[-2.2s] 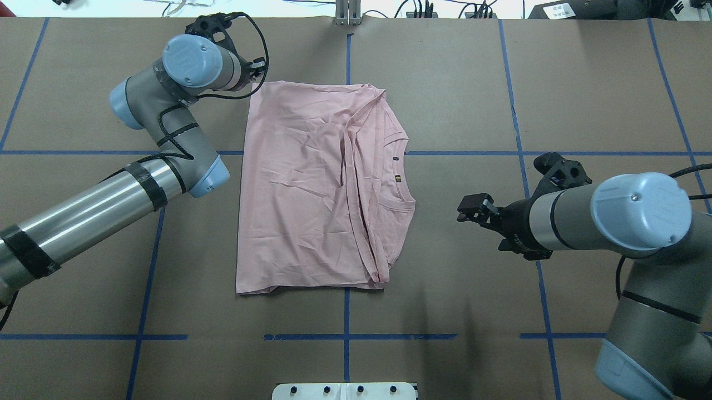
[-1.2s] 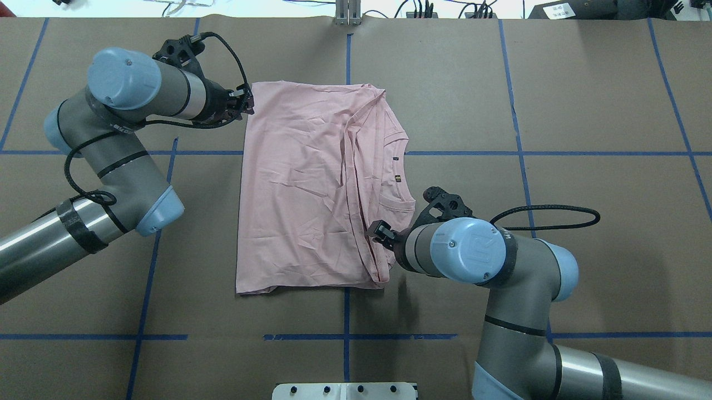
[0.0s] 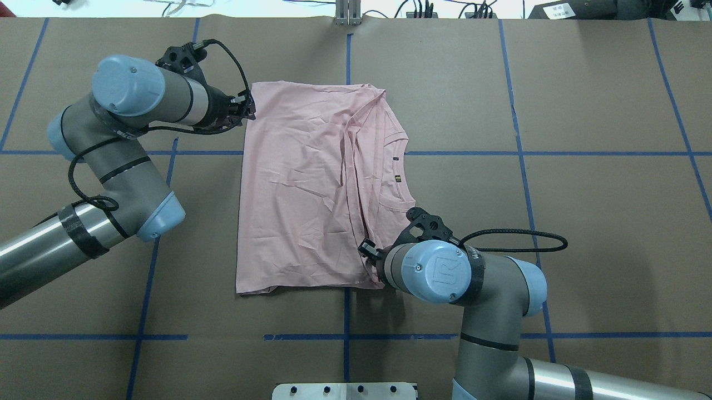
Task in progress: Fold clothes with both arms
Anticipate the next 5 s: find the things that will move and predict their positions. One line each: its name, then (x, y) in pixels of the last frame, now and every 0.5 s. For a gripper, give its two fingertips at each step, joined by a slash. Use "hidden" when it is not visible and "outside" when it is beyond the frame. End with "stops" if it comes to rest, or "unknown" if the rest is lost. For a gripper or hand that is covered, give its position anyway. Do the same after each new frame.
pink T-shirt: (320, 187) (320, 187) (327, 195) (338, 212) (340, 216) (340, 217) (340, 217) (340, 217) (349, 226) (361, 240) (365, 230)
robot's left gripper: (242, 122)/(254, 116) (238, 125)/(250, 119) (247, 133)/(259, 126) (250, 215)/(265, 204) (253, 292)/(273, 277) (254, 320)/(273, 306) (258, 327)/(271, 317) (260, 332)/(270, 325) (271, 329)/(271, 329) (271, 332)/(271, 332) (276, 251)/(277, 250)
robot's right gripper: (369, 257)/(390, 272) (379, 264)/(380, 265) (387, 265)/(388, 265) (400, 285)/(401, 285) (403, 287)/(404, 288) (403, 287)/(404, 288) (403, 287)/(404, 288) (405, 288)/(406, 288) (406, 288)/(407, 288) (422, 304)/(423, 304) (432, 239)/(433, 240)

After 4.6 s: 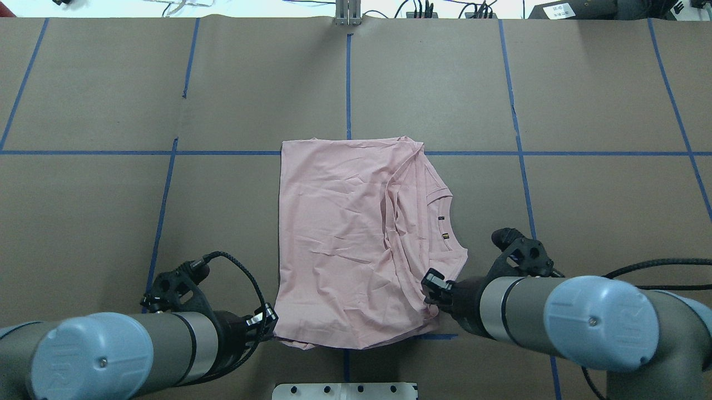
pink T-shirt: (364, 243) (365, 226) (367, 209) (367, 196) (364, 192) (361, 188) stops
robot's left gripper: (270, 329)/(271, 328) (275, 225)/(275, 225) (269, 170)/(269, 170) (269, 159)/(269, 159) (261, 113)/(267, 110) (218, 102)/(235, 98) (76, 87)/(97, 90) outside outside outside outside
robot's right gripper: (427, 298)/(428, 299) (429, 219)/(430, 220) (424, 168)/(424, 169) (417, 154)/(418, 155) (419, 102)/(436, 113) (480, 68)/(515, 84) (612, 65)/(649, 69) outside outside outside outside

